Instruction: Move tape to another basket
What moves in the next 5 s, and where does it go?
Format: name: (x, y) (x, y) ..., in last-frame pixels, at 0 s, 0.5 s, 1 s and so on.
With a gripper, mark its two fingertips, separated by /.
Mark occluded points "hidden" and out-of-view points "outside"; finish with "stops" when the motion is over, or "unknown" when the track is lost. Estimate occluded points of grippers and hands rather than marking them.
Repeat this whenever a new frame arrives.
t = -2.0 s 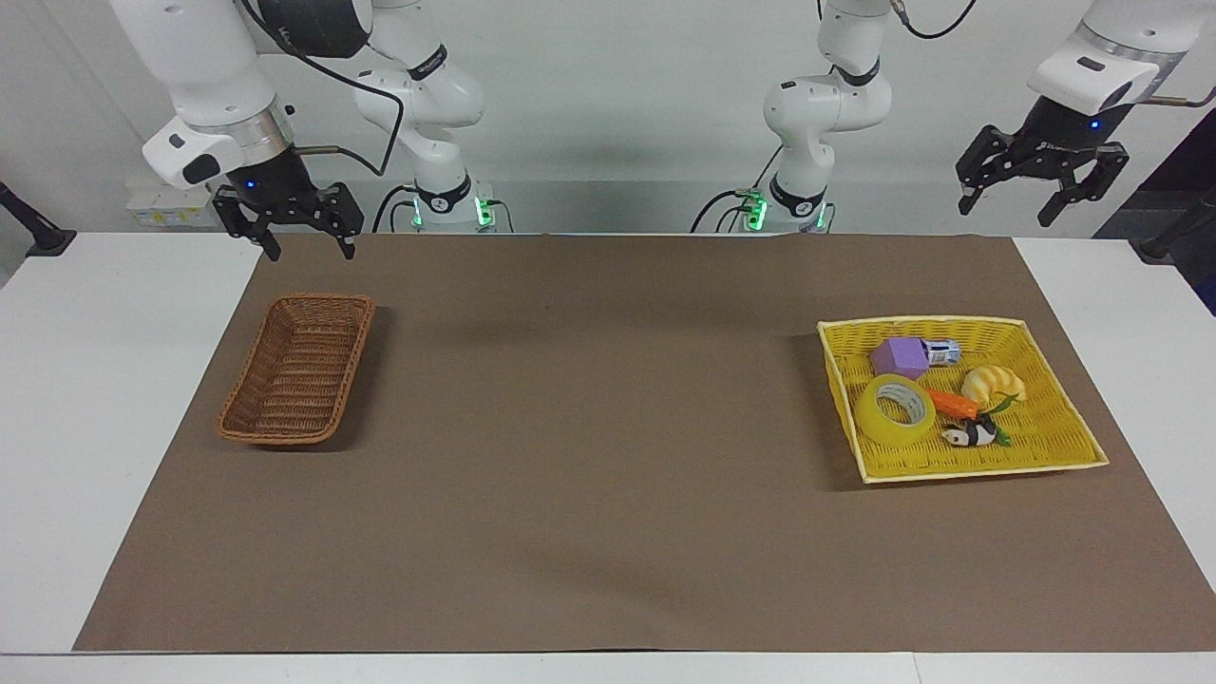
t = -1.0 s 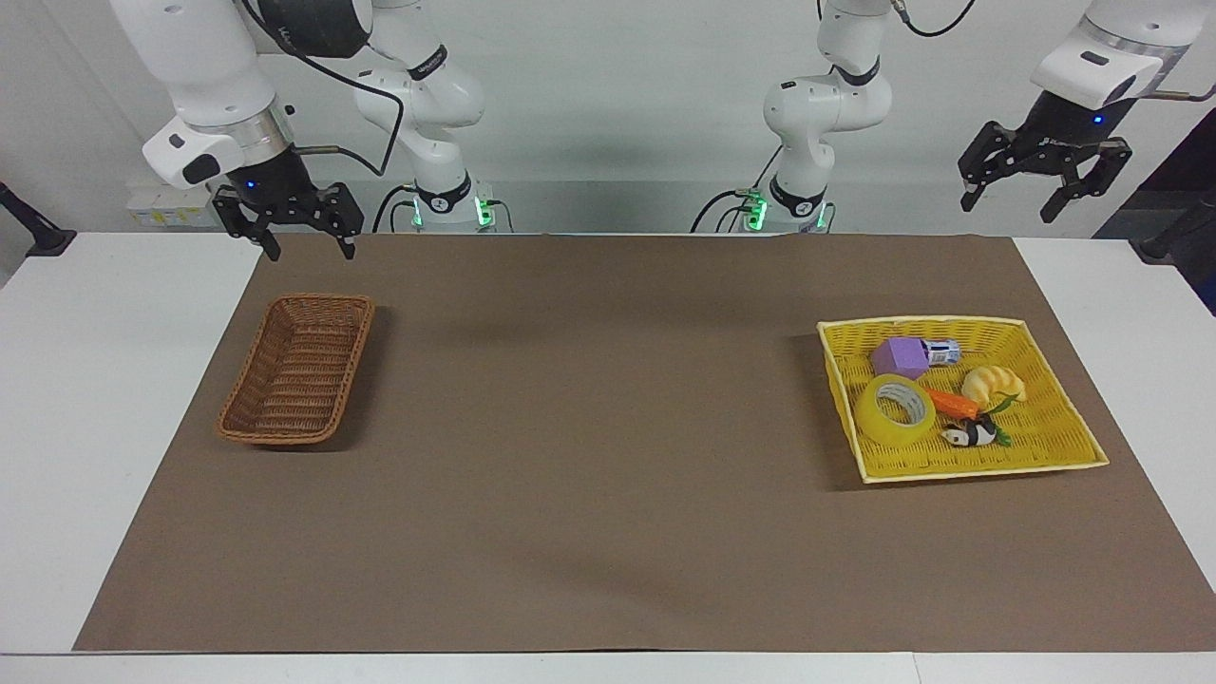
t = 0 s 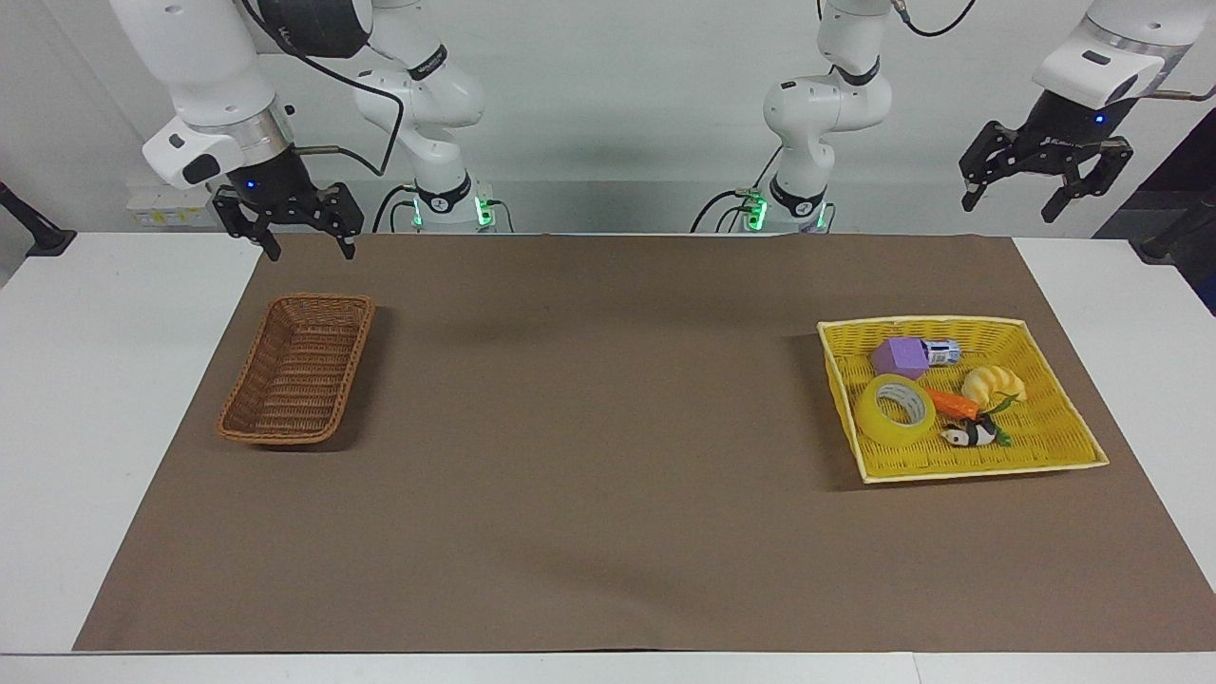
yellow tape roll: (895, 410) (895, 410) (895, 410) (895, 410) (895, 410) (895, 410) (895, 410) (895, 410) (896, 410) (902, 404) (878, 385)
robot's left gripper: (972, 207)/(1047, 216) (973, 207)/(1048, 216) (973, 207)/(1048, 216) (972, 212)/(1047, 221) (959, 276)/(1027, 283) (940, 334)/(1002, 339) (918, 391)/(974, 396) (905, 404)/(958, 409) (903, 407)/(933, 409) (929, 409)/(941, 410) (911, 387)/(924, 388)

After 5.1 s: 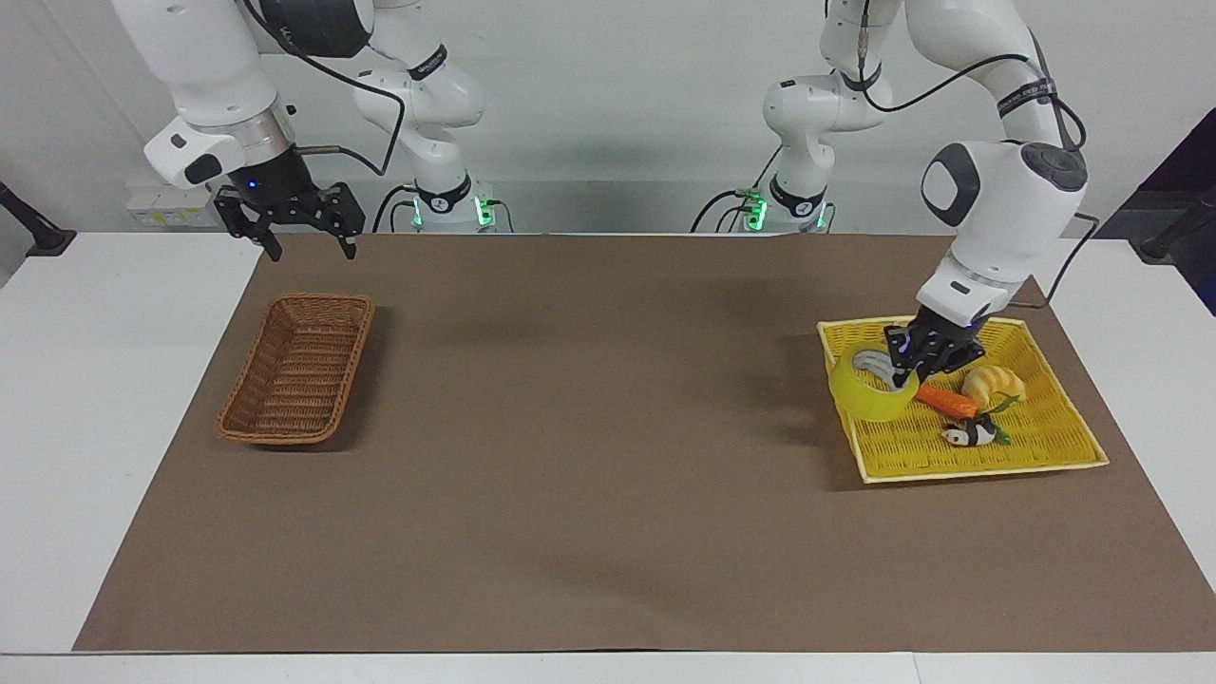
yellow tape roll: (874, 382) (789, 377) (712, 361) (692, 355) (693, 355) (690, 354) (686, 352) (686, 352) (686, 352) (684, 350) (684, 340)
robot's left gripper: (897, 385)/(910, 387) (815, 381)/(827, 383) (735, 366)/(747, 368) (717, 361)/(728, 363) (716, 361)/(728, 363) (712, 359)/(724, 361) (709, 358)/(721, 360) stops
robot's right gripper: (280, 255)/(349, 254) (280, 255)/(349, 254) (278, 255)/(347, 254) (304, 265)/(370, 260) (421, 303)/(477, 284) (524, 332)/(567, 304) (591, 341)/(633, 311) (622, 359)/(667, 330) (634, 363)/(680, 334) (657, 358)/(680, 344) (666, 356)/(672, 353)

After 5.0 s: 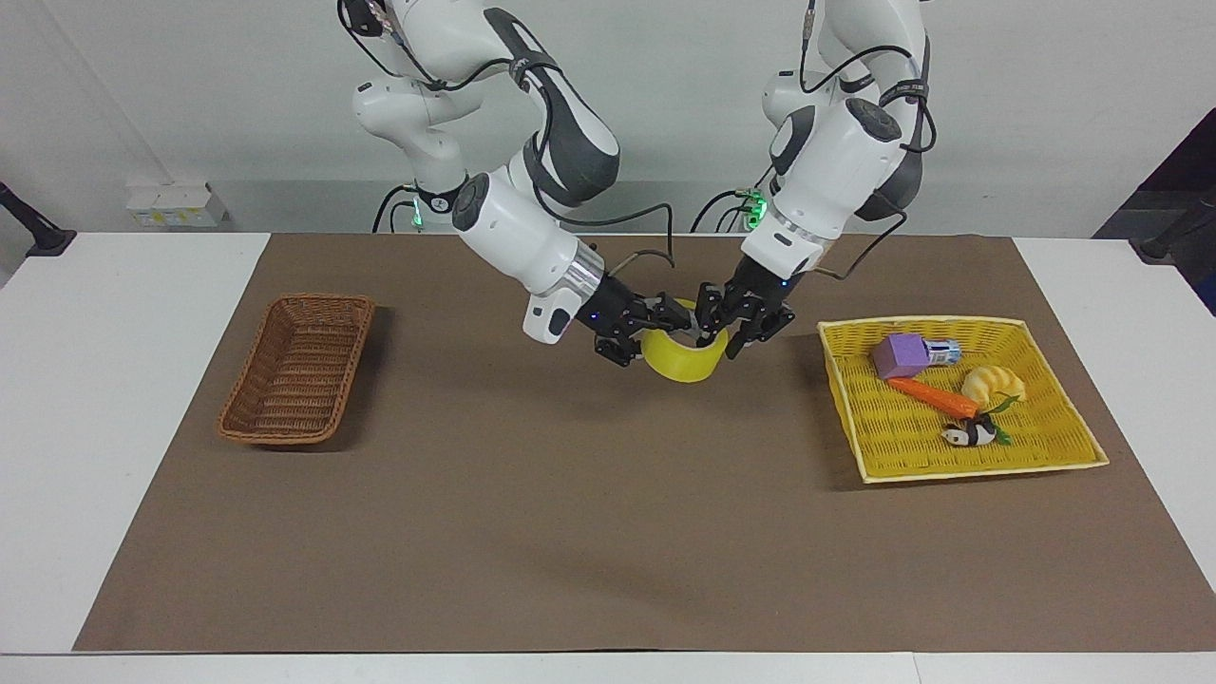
yellow tape roll: (684, 340) (677, 341) (641, 352) (529, 368) (424, 383) (384, 361) (283, 352) (281, 355) (274, 357) (278, 358) (286, 358)
robot's left gripper: (702, 352)/(727, 357) (733, 324)/(788, 334) (824, 324)/(889, 333) (926, 252)/(1000, 261) (931, 234)/(1007, 244) stops
robot's right gripper: (667, 356)/(671, 354) (667, 353)/(667, 353) (630, 363)/(630, 363) (516, 379)/(516, 379) (411, 395)/(411, 395) (369, 371)/(369, 371) (262, 356)/(262, 356) (255, 357)/(273, 356) (233, 352)/(291, 351) (233, 354)/(296, 351) (261, 359)/(332, 359)

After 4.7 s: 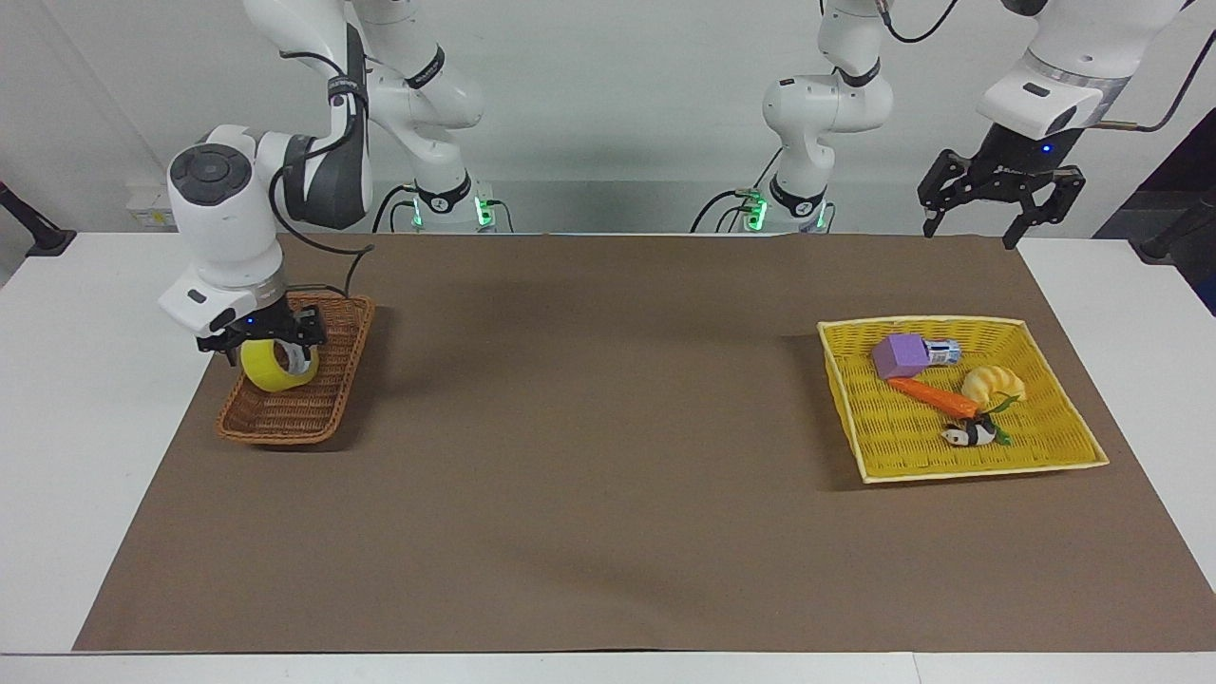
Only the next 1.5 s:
robot's right gripper: (235, 359)/(303, 355) (289, 343)/(360, 343) (261, 275)/(331, 280) (259, 251)/(330, 255)

